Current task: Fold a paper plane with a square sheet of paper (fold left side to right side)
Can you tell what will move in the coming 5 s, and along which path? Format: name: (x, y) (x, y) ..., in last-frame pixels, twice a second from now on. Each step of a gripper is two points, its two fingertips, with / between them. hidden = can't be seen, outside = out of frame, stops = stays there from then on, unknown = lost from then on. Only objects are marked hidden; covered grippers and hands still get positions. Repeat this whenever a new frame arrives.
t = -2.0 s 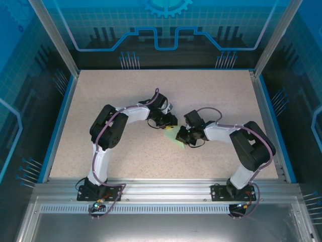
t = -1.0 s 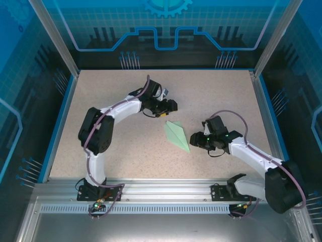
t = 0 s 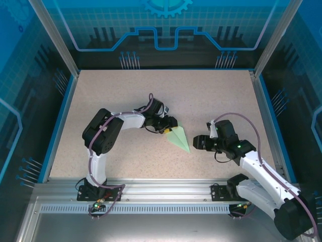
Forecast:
green folded paper: (178, 135) (178, 135) (181, 111) (178, 103) (178, 105) (178, 106) (179, 107) (182, 109) (176, 120) (172, 129) (174, 129)
robot's left gripper: (171, 130)/(177, 127) (177, 127)/(178, 127) (179, 105)/(179, 105) (175, 97)/(175, 97) (176, 99)/(176, 99) (176, 100)/(176, 100) (174, 101)/(178, 103) (140, 95)/(154, 95) (123, 100)/(140, 96) (122, 101)/(140, 97) (142, 109)/(157, 106)
robot's right gripper: (194, 141)/(203, 142) (193, 141)/(203, 142) (198, 120)/(206, 124) (190, 121)/(193, 117) (181, 124)/(183, 122) (181, 124)/(184, 122) (184, 122)/(184, 122) (190, 123)/(190, 123) (183, 130)/(183, 130) (172, 149)/(177, 138) (178, 142)/(191, 134)

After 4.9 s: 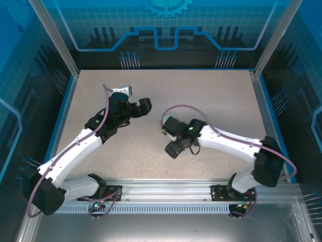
green folded paper: (174, 129) (174, 129) (174, 129) (176, 130) (177, 131) (179, 131) (180, 133) stops
robot's left gripper: (131, 105)/(148, 102) (157, 127)/(169, 124) (166, 125)/(174, 122) (172, 124)/(173, 124) (174, 123)/(175, 123) (173, 123)/(177, 123) (160, 116)/(170, 119) (174, 146)/(185, 154) (173, 144)/(183, 151) (174, 145)/(180, 151) (174, 146)/(179, 151)
robot's right gripper: (172, 151)/(184, 139) (187, 134)/(198, 135) (189, 133)/(196, 134) (190, 129)/(194, 130) (186, 125)/(190, 126) (187, 126)/(187, 126) (188, 128)/(188, 128) (187, 128)/(188, 129) stops

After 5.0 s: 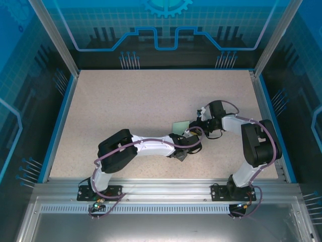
green folded paper: (181, 135) (180, 136) (179, 136) (178, 136) (175, 134) (173, 133) stops
robot's left gripper: (174, 146)/(179, 151) (172, 145)/(179, 150) (174, 146)/(178, 149) (175, 145)/(176, 145) (175, 145)/(176, 145) (171, 143)/(172, 143) (170, 142)/(171, 142) (170, 141)/(171, 141) (169, 141)/(171, 141) (165, 139)/(171, 137) (162, 129)/(167, 127)
robot's right gripper: (187, 131)/(188, 131) (187, 129)/(187, 130) (187, 131)/(187, 131) (188, 124)/(193, 127) (192, 127)/(200, 131) (185, 131)/(193, 135) (177, 133)/(184, 136) (172, 131)/(178, 133) stops

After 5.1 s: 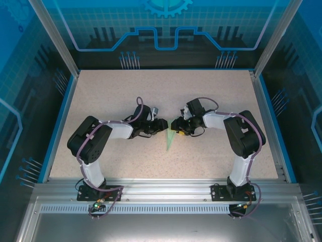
robot's left gripper: (164, 129)/(168, 126) (168, 127)/(169, 127) (169, 128)/(170, 127) (170, 127)/(171, 127) (170, 127)/(171, 127) (171, 127)/(171, 127) (170, 127)/(172, 126) (161, 132)/(166, 131) (173, 138)/(177, 138) (173, 142)/(177, 141) (173, 144)/(176, 144)
robot's right gripper: (171, 130)/(177, 132) (171, 130)/(177, 132) (171, 130)/(177, 132) (176, 127)/(179, 129) (174, 125)/(176, 126) stops

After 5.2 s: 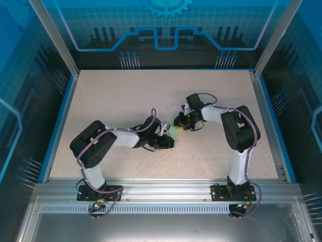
robot's left gripper: (171, 146)/(174, 146) (173, 142)/(177, 142) (175, 143)/(179, 143) (174, 145)/(179, 145) (173, 153)/(177, 154) (171, 151)/(176, 152) (174, 145)/(180, 146) (174, 145)/(177, 146) stops
robot's right gripper: (174, 127)/(177, 128) (174, 127)/(177, 128) (174, 127)/(177, 128) (174, 127)/(177, 128) (174, 127)/(177, 128) (174, 127)/(177, 128) (174, 127)/(177, 128) (178, 127)/(179, 127) (175, 134)/(175, 134) (173, 135)/(174, 135) (174, 132)/(175, 132)

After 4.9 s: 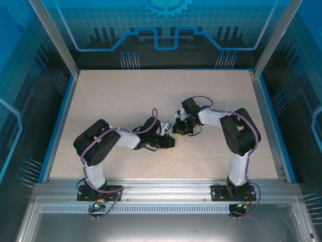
robot's right gripper: (174, 133)/(174, 133) (176, 127)/(177, 127) (175, 130)/(176, 130) (175, 131)/(175, 132) (174, 131)/(175, 132) (176, 127)/(176, 127) (176, 129)/(176, 129) (178, 127)/(178, 127) (179, 123)/(179, 123) stops

